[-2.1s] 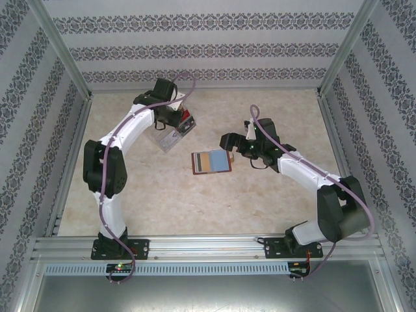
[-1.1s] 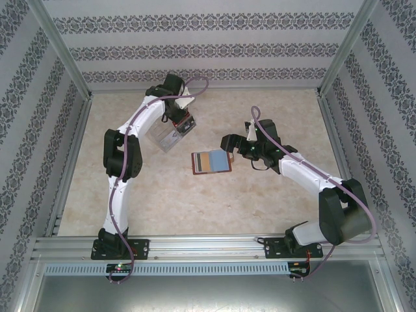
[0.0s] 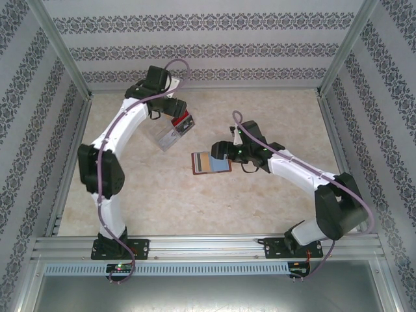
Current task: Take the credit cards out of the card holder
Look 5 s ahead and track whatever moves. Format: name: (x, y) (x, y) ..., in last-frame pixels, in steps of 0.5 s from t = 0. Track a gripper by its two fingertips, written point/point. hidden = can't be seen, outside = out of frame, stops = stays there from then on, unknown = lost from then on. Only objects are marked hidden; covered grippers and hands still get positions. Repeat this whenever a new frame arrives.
robot's left gripper: (163, 103)/(181, 109) (150, 137)/(172, 133) (157, 156)/(177, 147) (175, 161)/(191, 154) (194, 164)/(200, 161) (198, 164)/(200, 163) stops
robot's right gripper: (213, 152)/(229, 155) (202, 163)/(212, 163) (204, 161)/(212, 162) (206, 167)/(215, 168) (210, 160)/(213, 160) (209, 163)/(212, 164) (209, 163)/(212, 164) (209, 163)/(211, 164) (208, 163)/(210, 164) (212, 164)/(213, 164) (215, 163)/(215, 163)

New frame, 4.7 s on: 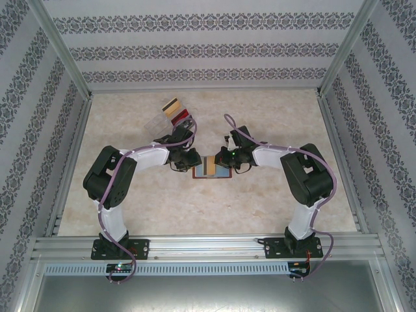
orange credit card with black stripe: (209, 165) (208, 165) (207, 166) (207, 164) (209, 151) (211, 138) (213, 127) (201, 124) (180, 108) (173, 97) (173, 99)
robot's left gripper: (196, 165)/(199, 164) (201, 164)/(202, 163) (202, 164)/(202, 164) (200, 165)/(204, 164) (197, 155)/(209, 150) (206, 142)/(214, 134) (210, 134)/(212, 132) (204, 135)/(204, 135) (174, 115)/(174, 115) (167, 101)/(167, 101) (168, 105)/(169, 105)
robot's right gripper: (215, 163)/(215, 163) (214, 163)/(214, 163) (210, 162)/(212, 163) (211, 163)/(211, 163) (220, 150)/(221, 150) (219, 132)/(219, 132) (219, 126)/(219, 126) (219, 128)/(223, 134) (220, 143)/(230, 150) (218, 144)/(231, 149) (216, 142)/(229, 147)

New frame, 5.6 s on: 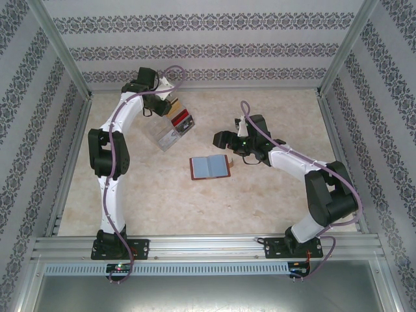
robot's left gripper: (166, 108)/(168, 109) (163, 99)/(173, 103) (155, 125)/(167, 121) (184, 159)/(191, 157) (194, 169)/(199, 167) (195, 170)/(198, 169) (201, 169)/(202, 169) (184, 150)/(199, 147) (114, 146)/(138, 138) (108, 155)/(131, 151) (120, 149)/(143, 149)
robot's right gripper: (214, 141)/(227, 146) (212, 144)/(226, 149) (204, 163)/(217, 162) (213, 166)/(225, 165) (216, 167)/(227, 167) (218, 168)/(227, 168) (219, 169)/(224, 169) (215, 152)/(232, 153) (267, 129)/(291, 134) (285, 146)/(309, 152) (275, 141)/(297, 144)

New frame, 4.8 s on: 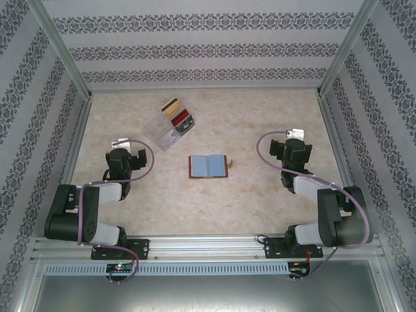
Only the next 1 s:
robot's left gripper: (117, 152)/(139, 150) (122, 149)/(144, 148) (122, 145)/(144, 144)
robot's right gripper: (279, 141)/(302, 144) (272, 140)/(294, 142) (272, 140)/(294, 141)

